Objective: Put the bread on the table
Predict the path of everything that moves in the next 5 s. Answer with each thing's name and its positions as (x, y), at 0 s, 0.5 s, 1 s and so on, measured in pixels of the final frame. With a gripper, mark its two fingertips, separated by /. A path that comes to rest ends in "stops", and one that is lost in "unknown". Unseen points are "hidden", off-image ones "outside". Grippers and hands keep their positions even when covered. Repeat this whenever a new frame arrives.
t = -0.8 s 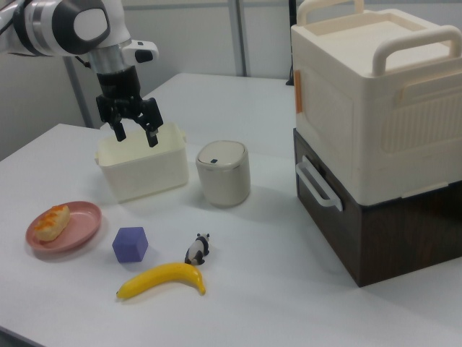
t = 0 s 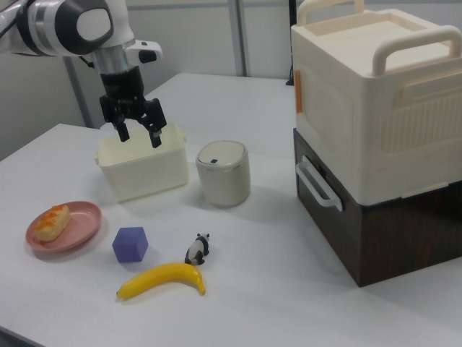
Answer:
toy bread with orange topping: (52, 223) (52, 223) (52, 223) (52, 223) (52, 223) (52, 223) (52, 223) (52, 223) (53, 219) (55, 210) (59, 203)
gripper: (157, 146)/(128, 141) (156, 146)/(127, 141) (116, 139)/(85, 138) (67, 142)/(33, 142) (57, 177)/(23, 179) (65, 202)/(33, 204) (69, 215)/(38, 217) (68, 219)/(39, 219) (68, 224)/(45, 223) (61, 223)/(48, 223) (72, 202)/(59, 201)

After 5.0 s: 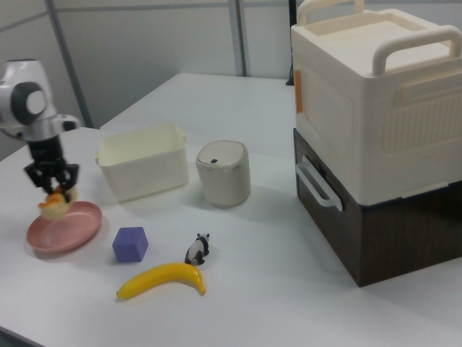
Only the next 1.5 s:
toy bread with orange topping: (58, 202) (114, 208) (167, 214) (170, 218)
gripper: (70, 202)/(57, 202) (142, 192)/(128, 191) (176, 196)/(151, 194) (186, 179)/(155, 176)

